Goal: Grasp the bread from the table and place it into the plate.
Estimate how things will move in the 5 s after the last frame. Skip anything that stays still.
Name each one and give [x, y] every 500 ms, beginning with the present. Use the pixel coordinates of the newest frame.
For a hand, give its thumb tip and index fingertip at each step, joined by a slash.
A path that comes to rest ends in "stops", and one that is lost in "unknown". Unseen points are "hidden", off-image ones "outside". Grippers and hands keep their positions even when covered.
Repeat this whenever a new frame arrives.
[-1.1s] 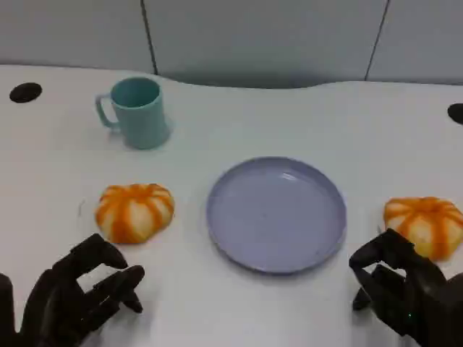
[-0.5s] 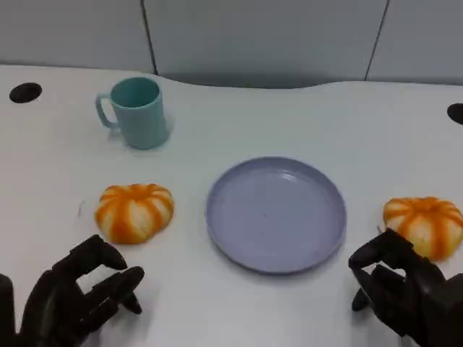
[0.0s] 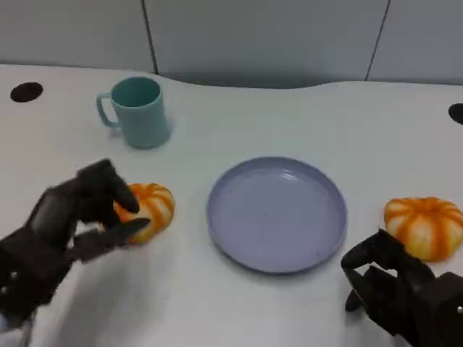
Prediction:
orange striped bread roll: [135, 213] [135, 213] [135, 213] [135, 213] [135, 214] [141, 202] [171, 166] [279, 158] [274, 185] [272, 193] [270, 197]
left black robot hand: [148, 221]/[136, 210] [128, 222]/[151, 170] [126, 231]/[155, 168] [143, 248]/[153, 185] [144, 239]/[155, 191] [153, 222]/[153, 182] [188, 176]/[177, 139] [285, 180]/[287, 138] [277, 214]/[292, 176] [269, 211]/[305, 134] [218, 208]/[255, 140]
right black robot hand: [347, 270]/[344, 263] [345, 268]/[343, 261] [345, 270]/[342, 264] [345, 272]/[343, 265] [345, 271]/[343, 265] [346, 271]/[344, 264] [345, 270]/[343, 264] [343, 269]/[341, 262] [338, 272]/[335, 264] stops

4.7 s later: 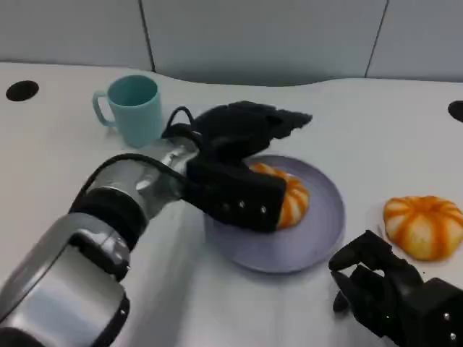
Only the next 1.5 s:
left black robot hand: [266, 210]/[310, 118] [186, 207]/[218, 155] [119, 212]/[135, 195] [106, 241]/[98, 236]
right black robot hand: [335, 273]/[332, 265] [339, 274]/[336, 266] [343, 274]/[340, 266] [345, 274]/[342, 267]

